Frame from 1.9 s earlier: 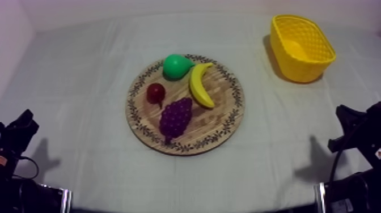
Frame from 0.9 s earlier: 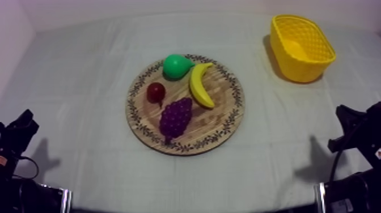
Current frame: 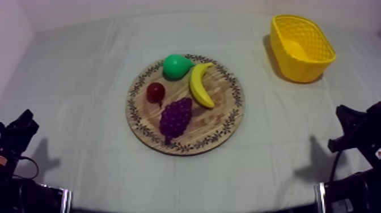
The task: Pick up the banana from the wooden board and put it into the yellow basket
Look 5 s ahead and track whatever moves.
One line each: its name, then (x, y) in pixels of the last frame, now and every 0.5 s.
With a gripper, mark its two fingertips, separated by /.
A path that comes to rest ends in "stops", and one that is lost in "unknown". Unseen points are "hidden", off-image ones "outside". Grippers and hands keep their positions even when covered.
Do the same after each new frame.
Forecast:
robot's right gripper: (339, 109)/(339, 108) (339, 109)/(339, 108) (339, 109)/(339, 108) (339, 104)/(339, 104) (338, 76)/(339, 76) (321, 48)/(321, 48) (277, 26)/(277, 25) (238, 30)/(239, 29) (224, 28)/(225, 28) (220, 37)/(227, 34) (200, 56)/(245, 39)

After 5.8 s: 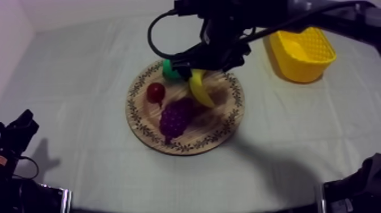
yellow banana: (200, 85) (202, 84) (204, 82) (218, 69) (250, 39) (274, 25) (286, 36) (297, 48) (299, 50) stops
robot's right gripper: (185, 80)/(222, 67) (182, 80)/(211, 70) (187, 88)/(206, 81) (198, 77)/(211, 73) (232, 33)/(246, 31) (274, 7)/(287, 9) (300, 26)/(314, 29) (302, 25)/(323, 29) (336, 28)/(337, 29) (345, 76)/(345, 76) (342, 106)/(342, 106)

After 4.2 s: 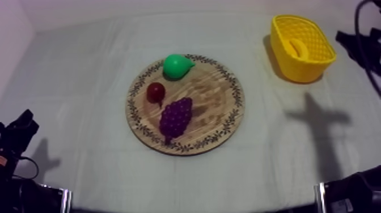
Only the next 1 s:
robot's right gripper: (344, 44)/(345, 44) (340, 96)/(341, 96) (341, 107)/(342, 107)

